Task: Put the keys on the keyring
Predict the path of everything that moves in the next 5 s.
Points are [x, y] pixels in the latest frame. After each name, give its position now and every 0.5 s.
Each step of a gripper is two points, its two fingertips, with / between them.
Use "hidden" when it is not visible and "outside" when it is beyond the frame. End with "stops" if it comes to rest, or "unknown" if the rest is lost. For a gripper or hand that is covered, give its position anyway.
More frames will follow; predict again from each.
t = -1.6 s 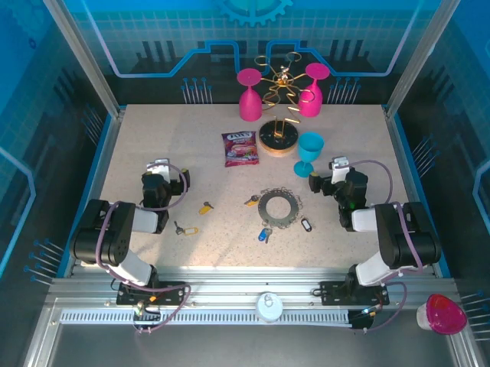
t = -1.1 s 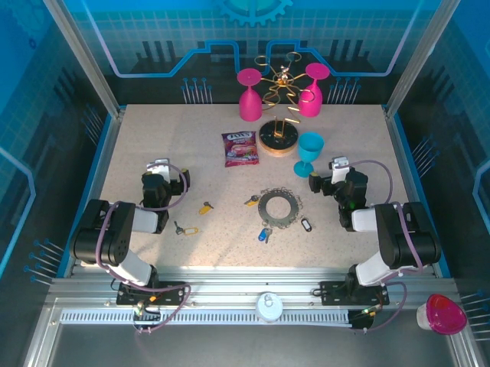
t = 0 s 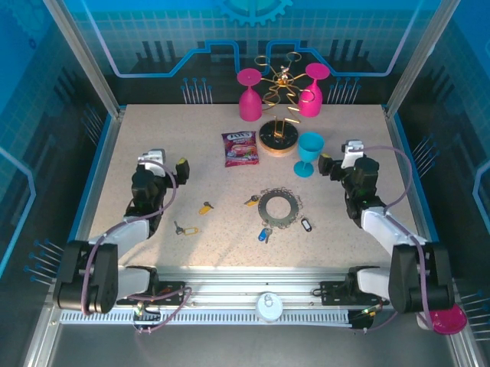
metal keyring disc with tagged keys: [279, 208] [279, 208] [279, 208] [279, 208] [279, 208] [279, 208] [277, 206] [273, 204] [269, 202] [265, 206] [262, 212]
robot's left gripper: [155, 160]/[182, 160] [192, 169]/[214, 172] [230, 203]/[251, 207] [232, 211]/[254, 212] [231, 211]/[254, 211] [231, 210]/[253, 210] [229, 208]/[252, 207] [227, 186]/[248, 193] [239, 170]/[251, 184] [252, 181]/[256, 192] [255, 198]/[257, 207]
robot's right gripper: [324, 155]/[348, 154] [313, 180]/[329, 183] [299, 213]/[310, 215] [289, 226]/[297, 228] [289, 226]/[294, 227] [288, 225]/[291, 226] [289, 223]/[289, 223] [283, 205]/[283, 205] [277, 190]/[277, 190] [269, 194]/[269, 194] [266, 199]/[266, 199]

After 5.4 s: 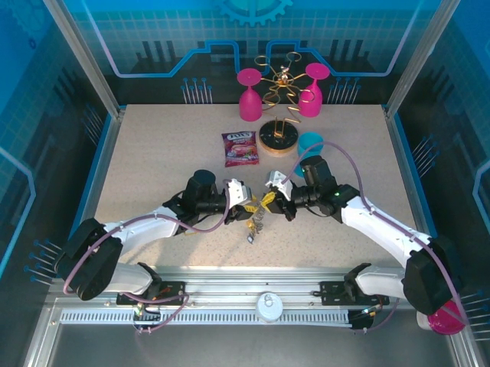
robot's left gripper: [256, 201]/[257, 209] [250, 202]/[252, 211] [252, 200]/[254, 209] [254, 200]/[256, 208] [255, 203]/[256, 209] [256, 206]/[257, 209] [253, 206]/[254, 207] [250, 211]/[250, 211] stops
robot's right gripper: [263, 204]/[263, 204] [265, 201]/[265, 200] [263, 203]/[263, 203] [262, 205]/[262, 205] [261, 207]/[261, 207] [260, 208]/[260, 208] [263, 212]/[266, 200] [259, 212]/[260, 204] [258, 220]/[258, 214] [254, 215]/[255, 208] [253, 214]/[253, 213]

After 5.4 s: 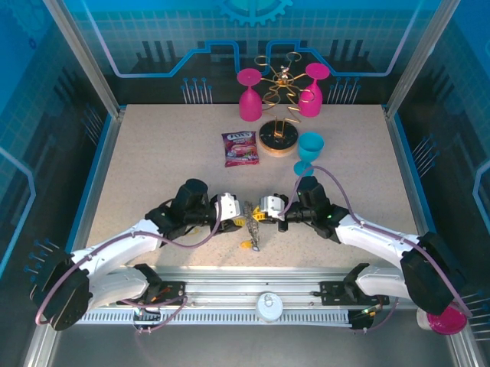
robot's left gripper: [243, 211]/[245, 221] [246, 211]/[248, 217] [249, 215]/[249, 215] [245, 211]/[246, 211] [245, 213]/[245, 213] [245, 214]/[245, 214] stops

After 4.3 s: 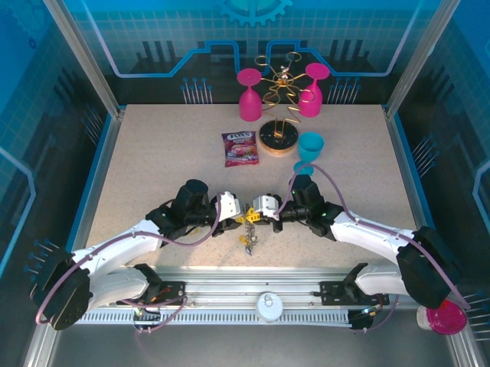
metal keyring disc with tagged keys: [250, 226] [248, 225] [246, 223] [231, 208] [212, 188] [194, 168] [194, 169] [194, 169] [203, 176] [226, 191] [245, 205]
key with yellow tag: hidden hidden hidden hidden hidden [206, 208] [205, 207] [205, 206] [217, 211] [248, 224] [272, 234]
robot's left gripper: [245, 215]/[245, 219] [244, 215]/[245, 219] [244, 217]/[245, 217] [228, 199]/[228, 199] [195, 168]/[195, 169] [177, 156]/[178, 156] [175, 156]/[176, 156] [175, 156]/[176, 156] [177, 156]/[177, 156] [196, 164]/[196, 164] [238, 197]/[238, 197]
robot's right gripper: [247, 217]/[247, 216] [247, 217]/[247, 216] [248, 219]/[248, 206] [258, 199]/[265, 185] [235, 216]/[239, 205] [209, 207]/[215, 201] [212, 209]/[217, 205] [207, 206]/[212, 203] [208, 203]/[208, 203] [242, 214]/[242, 214] [272, 229]/[272, 229]

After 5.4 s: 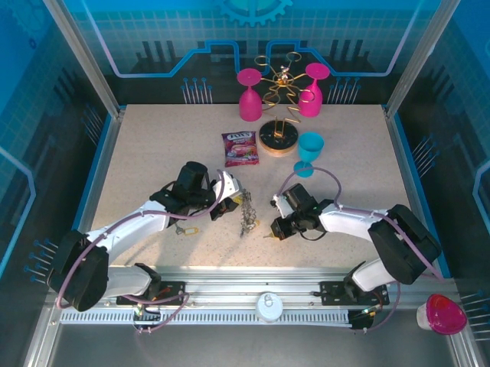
key with yellow tag: [271, 236] [271, 236] [271, 236] [271, 236] [272, 235] [265, 226] [259, 218] [253, 211] [250, 210] [251, 208] [254, 207]
robot's left gripper: [241, 202]/[241, 202] [241, 202]/[241, 202] [241, 202]/[241, 202] [241, 202]/[241, 203] [241, 202]/[241, 202] [242, 206]/[242, 206] [245, 210]/[245, 210] [245, 210]/[245, 210] [245, 211]/[245, 211] [244, 209]/[244, 209] [245, 207]/[245, 207]
robot's right gripper: [274, 231]/[274, 231] [273, 231]/[275, 230] [273, 230]/[274, 230] [272, 231]/[274, 231] [271, 228]/[271, 227] [266, 215]/[266, 215] [256, 212]/[256, 211] [251, 210]/[251, 210] [248, 207]/[249, 207] [251, 204]/[251, 204] [252, 204]/[252, 203]

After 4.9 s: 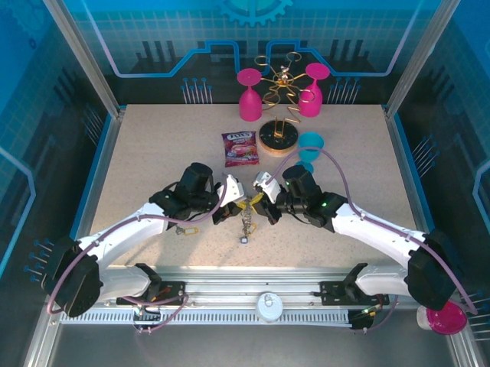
key with yellow tag: [253, 207] [260, 207] [261, 214] [257, 216] [254, 216] [255, 214] [255, 213] stops
robot's right gripper: [252, 204]/[252, 203] [258, 205]/[262, 200] [260, 212]/[263, 204] [254, 214]/[257, 208] [252, 214]/[253, 211] [253, 211]/[254, 209] [255, 211]/[255, 210] [255, 211]/[257, 206] [250, 209]/[251, 204] stops

